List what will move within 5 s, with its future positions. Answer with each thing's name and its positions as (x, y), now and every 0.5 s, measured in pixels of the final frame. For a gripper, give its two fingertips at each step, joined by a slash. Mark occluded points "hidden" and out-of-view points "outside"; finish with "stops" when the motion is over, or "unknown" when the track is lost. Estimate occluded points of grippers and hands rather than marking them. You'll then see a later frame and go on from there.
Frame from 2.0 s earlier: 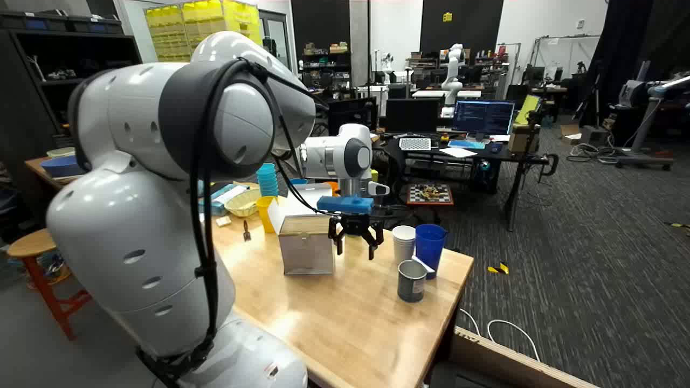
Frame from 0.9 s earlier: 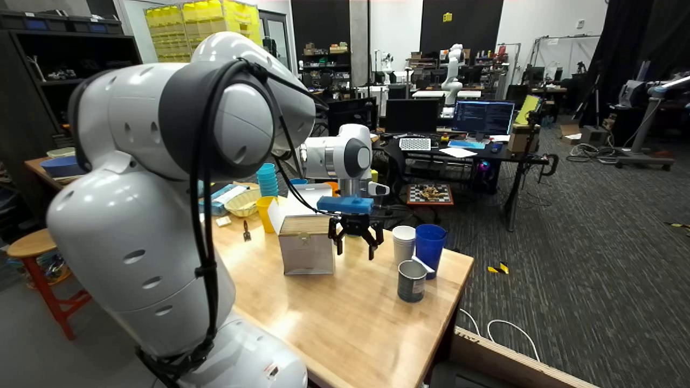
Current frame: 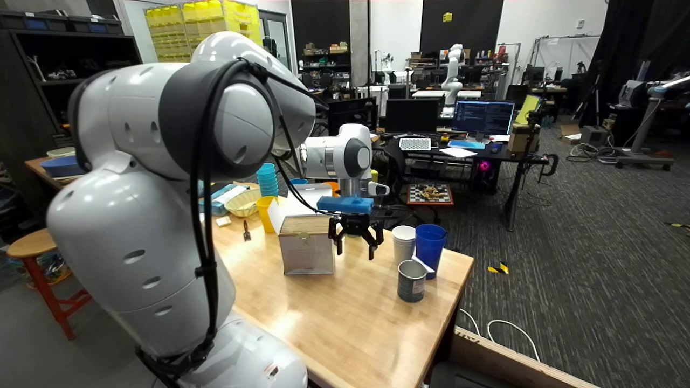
gripper: (370, 260)/(341, 255) (370, 260)/(341, 255) (370, 260)/(341, 255) (363, 257)/(334, 253) (340, 237)/(314, 233) (338, 225)/(313, 222) (332, 210)/(306, 210) (319, 195)/(292, 199) (302, 190)/(275, 197) (291, 195)/(263, 203) (286, 204)/(258, 214)

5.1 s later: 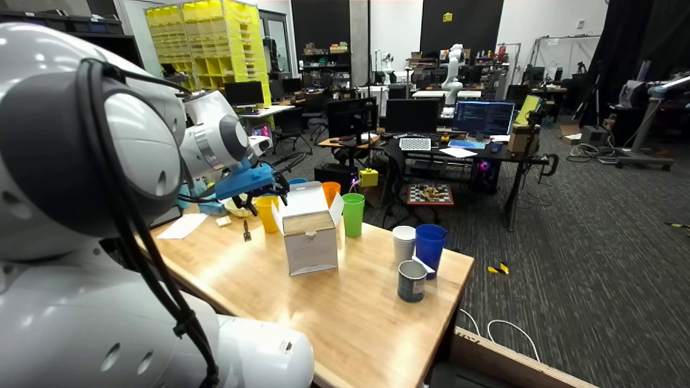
gripper: (286, 205)/(258, 214) (289, 201)/(263, 212) (299, 203)/(274, 215) (304, 199)/(280, 212) (317, 197)/(293, 210) (320, 215)/(295, 225) (315, 220)/(290, 230) (316, 220)/(290, 230) stops

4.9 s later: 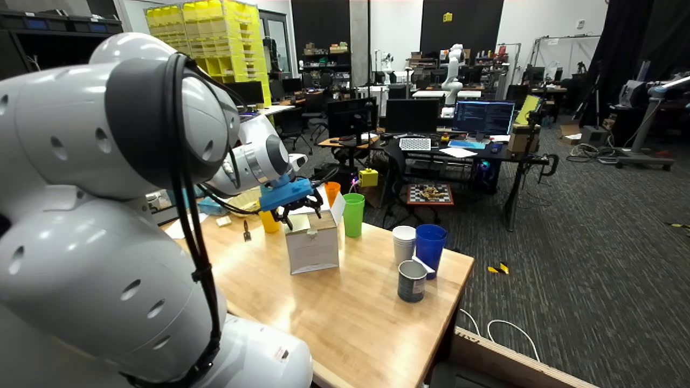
gripper: (319, 217)/(293, 227) (317, 205)/(291, 215) (317, 195)/(292, 206) (328, 180)/(303, 190) (344, 178)/(317, 184) (354, 186)/(325, 189) (355, 187)/(325, 191) (354, 189)/(324, 192) (348, 193)/(318, 194) (349, 194)/(319, 193) (352, 201)/(323, 200)

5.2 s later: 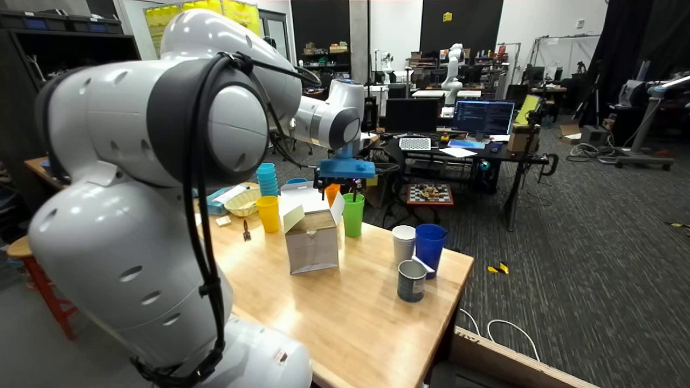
gripper: (353, 201)/(325, 200) (351, 203)/(323, 201) (348, 204)/(319, 201) (345, 204)/(317, 201) (340, 205)/(312, 200) stops

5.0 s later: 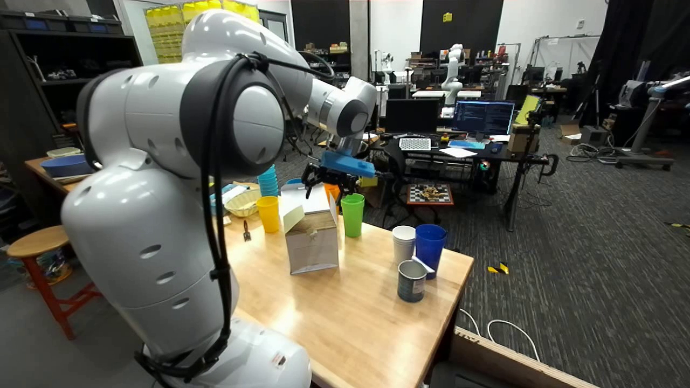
gripper: (335, 205)/(308, 199) (339, 207)/(313, 206) (334, 212)/(310, 212) (331, 207)/(306, 209) (323, 210)/(298, 212) (318, 221)/(293, 221) (318, 220)/(294, 222) (317, 218)/(295, 228) (315, 218)/(294, 229) (314, 217)/(294, 229) (312, 207)/(291, 220)

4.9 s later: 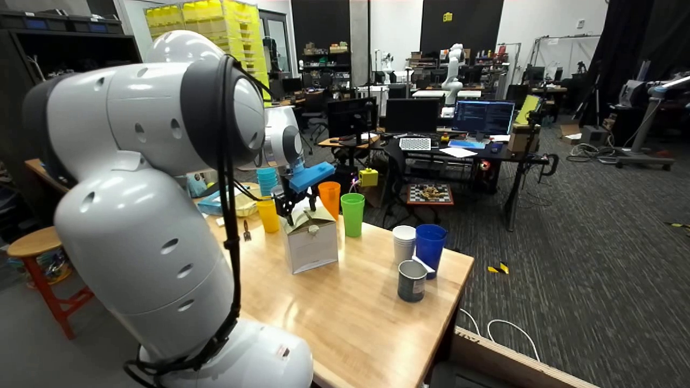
gripper: (313, 211)/(293, 224) (309, 193)/(287, 206) (299, 184)/(277, 198) (293, 196)/(273, 211) (296, 199)/(277, 215) (298, 196)/(281, 213) (295, 194)/(279, 212) (292, 188)/(278, 207) (290, 184)/(276, 203) (290, 179)/(276, 198) (296, 181)/(279, 198)

